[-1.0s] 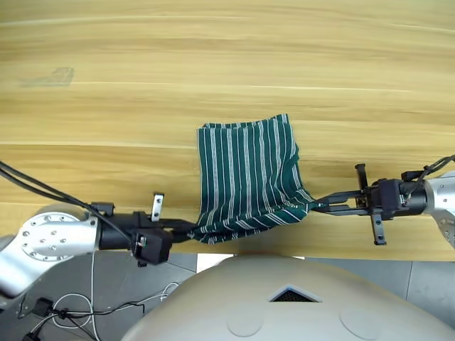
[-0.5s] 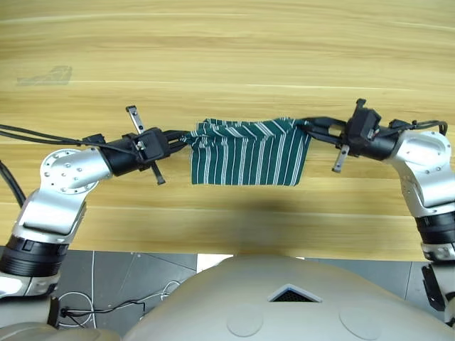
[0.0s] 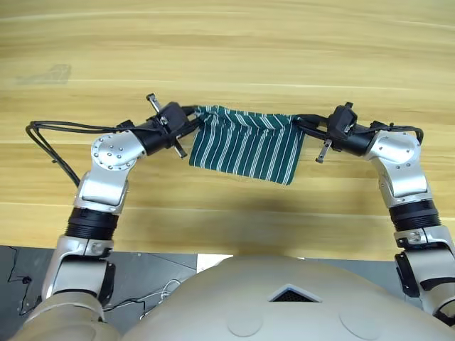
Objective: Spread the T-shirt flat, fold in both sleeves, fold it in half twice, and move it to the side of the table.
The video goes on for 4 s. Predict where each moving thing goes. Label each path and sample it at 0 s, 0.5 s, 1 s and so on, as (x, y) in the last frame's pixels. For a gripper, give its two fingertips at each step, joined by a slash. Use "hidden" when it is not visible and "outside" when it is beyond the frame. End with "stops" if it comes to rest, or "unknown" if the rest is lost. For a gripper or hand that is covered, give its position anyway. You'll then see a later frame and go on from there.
green striped T-shirt: (247, 144) (264, 128) (264, 126) (263, 126) (303, 127) (404, 128) stops
left gripper: (201, 108)/(203, 117) (196, 115)/(211, 136) (158, 76)/(193, 102) (106, 24)/(166, 42) (107, 11)/(174, 30) (110, 21)/(178, 38) (47, 14)/(118, 13) (90, 29)/(153, 31) (104, 31)/(164, 33)
right gripper: (292, 122)/(292, 117) (305, 93)/(306, 87) (288, 92)/(297, 76) (261, 91)/(267, 77) (299, 116)/(299, 109) (419, 128)/(423, 124) outside (350, 16)/(370, 12) (360, 14)/(380, 11)

